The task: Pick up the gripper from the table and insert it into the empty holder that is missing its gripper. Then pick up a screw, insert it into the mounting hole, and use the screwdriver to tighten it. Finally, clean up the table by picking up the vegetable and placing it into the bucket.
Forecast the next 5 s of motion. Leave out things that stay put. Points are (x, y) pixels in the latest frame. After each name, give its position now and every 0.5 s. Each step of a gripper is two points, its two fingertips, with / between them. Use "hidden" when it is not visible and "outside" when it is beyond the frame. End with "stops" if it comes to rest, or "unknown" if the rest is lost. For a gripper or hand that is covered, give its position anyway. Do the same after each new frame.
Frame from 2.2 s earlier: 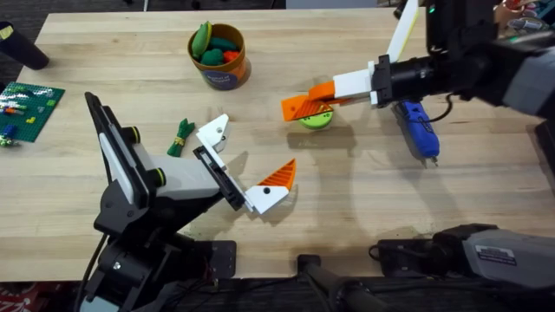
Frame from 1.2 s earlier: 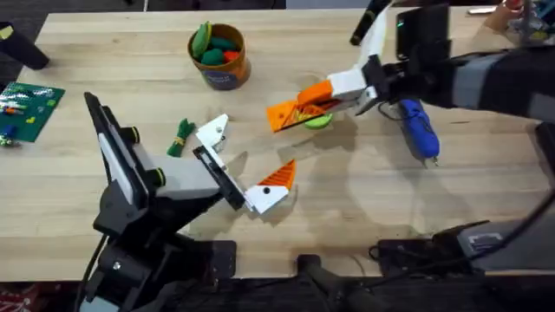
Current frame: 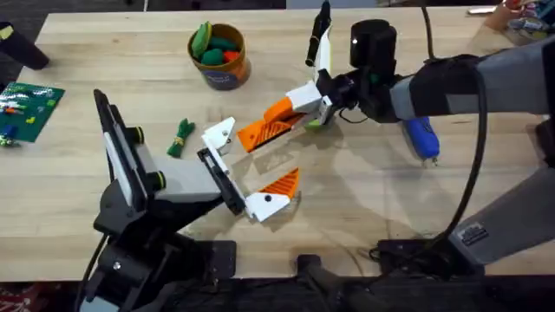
orange ribbed gripper finger: (259, 134) (258, 131) (256, 124) (252, 127) (246, 132) (249, 133) (247, 136) stops
robot's left gripper: (267, 129)/(297, 168) (267, 129)/(297, 168) (267, 129)/(297, 168) (264, 127)/(296, 165) (263, 126)/(295, 164) (265, 129)/(296, 166) (271, 134)/(299, 173) (273, 136)/(300, 177) stops
robot's right gripper: (268, 121)/(268, 121) (267, 117)/(267, 117) (263, 110)/(263, 110) (260, 115)/(260, 115) (255, 122)/(255, 122) (255, 123)/(255, 123) (253, 120)/(253, 120) (246, 127)/(246, 127) (240, 119)/(246, 141) (260, 95)/(263, 122) (283, 129)/(281, 149)

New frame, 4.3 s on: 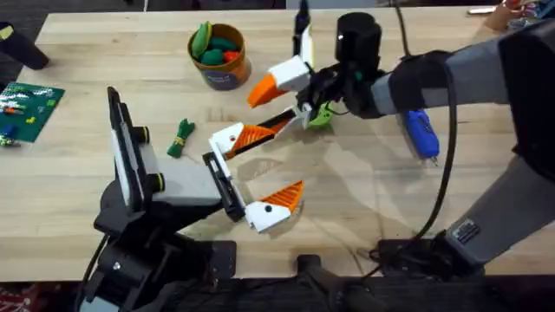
robot's right gripper: (252, 103)/(256, 128) (277, 119)/(277, 143) (279, 134)/(276, 149) (269, 126)/(269, 135) (263, 131)/(263, 134) (259, 131)/(260, 135) (258, 125)/(260, 141) (266, 118)/(269, 139) (280, 117)/(289, 141) (282, 92)/(305, 107) (280, 98)/(309, 90)

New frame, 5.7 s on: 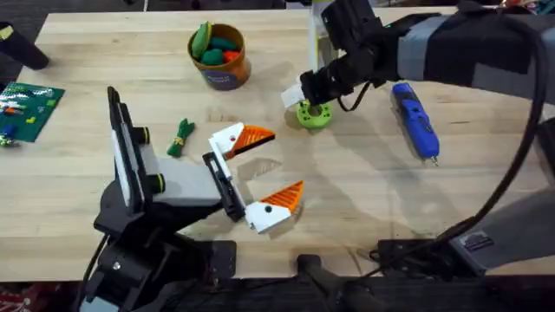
robot's right gripper: (289, 101)/(305, 95) (286, 105)/(299, 99) (288, 106)/(302, 99) (289, 105)/(303, 98) (292, 105)/(304, 99) (291, 107)/(304, 100) (294, 107)/(306, 100) (301, 103)/(303, 101) (302, 102)/(302, 102) (303, 94)/(303, 94) (298, 102)/(312, 94)

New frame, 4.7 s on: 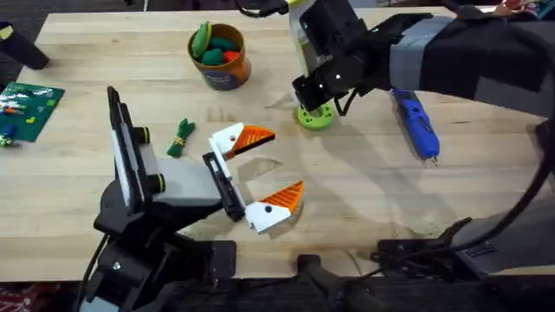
robot's right gripper: (303, 94)/(303, 94) (299, 102)/(311, 95) (297, 109)/(307, 103) (296, 110)/(306, 104) (302, 106)/(302, 106) (305, 105)/(305, 105) (309, 95)/(309, 95) (288, 68)/(288, 68) (241, 77)/(241, 77) (226, 123)/(226, 123) (226, 127)/(226, 127)

